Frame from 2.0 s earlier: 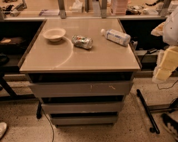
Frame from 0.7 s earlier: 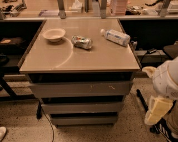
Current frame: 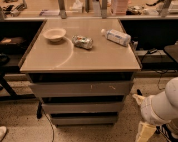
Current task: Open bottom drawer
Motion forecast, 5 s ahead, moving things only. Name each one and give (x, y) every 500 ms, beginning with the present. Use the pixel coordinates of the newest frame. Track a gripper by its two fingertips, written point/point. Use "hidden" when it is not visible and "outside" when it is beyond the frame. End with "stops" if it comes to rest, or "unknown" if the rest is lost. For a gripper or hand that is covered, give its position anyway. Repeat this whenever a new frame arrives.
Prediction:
robot gripper: (132, 96)/(138, 141) (132, 101)/(138, 141) (130, 105)/(135, 141) (127, 109)/(131, 141) (125, 113)/(128, 141) (123, 116)/(126, 141) (120, 116)/(121, 141) (116, 113)/(115, 140) (114, 113)/(112, 140) (112, 114)/(110, 141) (108, 113)/(108, 139)

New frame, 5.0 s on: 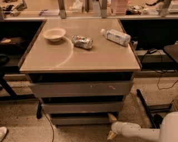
robot gripper: (108, 113)/(108, 139) (108, 113)/(107, 138) (108, 112)/(107, 136) (108, 112)/(106, 134) (109, 112)/(106, 133) (110, 112)/(107, 133) (110, 112)/(107, 134) (107, 112)/(105, 132) (105, 113)/(103, 126) (105, 117)/(104, 126) (104, 119)/(104, 126)

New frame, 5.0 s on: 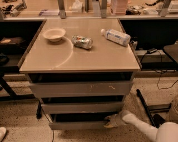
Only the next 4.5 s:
gray drawer: (84, 121) (84, 121) (84, 122) (84, 126) (84, 128) (84, 128) (84, 128) (84, 130) (84, 131) (84, 131)
robot gripper: (104, 119)/(104, 126) (105, 119)/(104, 128) (106, 120)/(105, 132) (108, 128)/(108, 136) (109, 130)/(109, 139) (109, 131)/(110, 140) (109, 131)/(110, 140) (110, 132)/(112, 141) (110, 133)/(113, 141) (111, 134)/(113, 141)

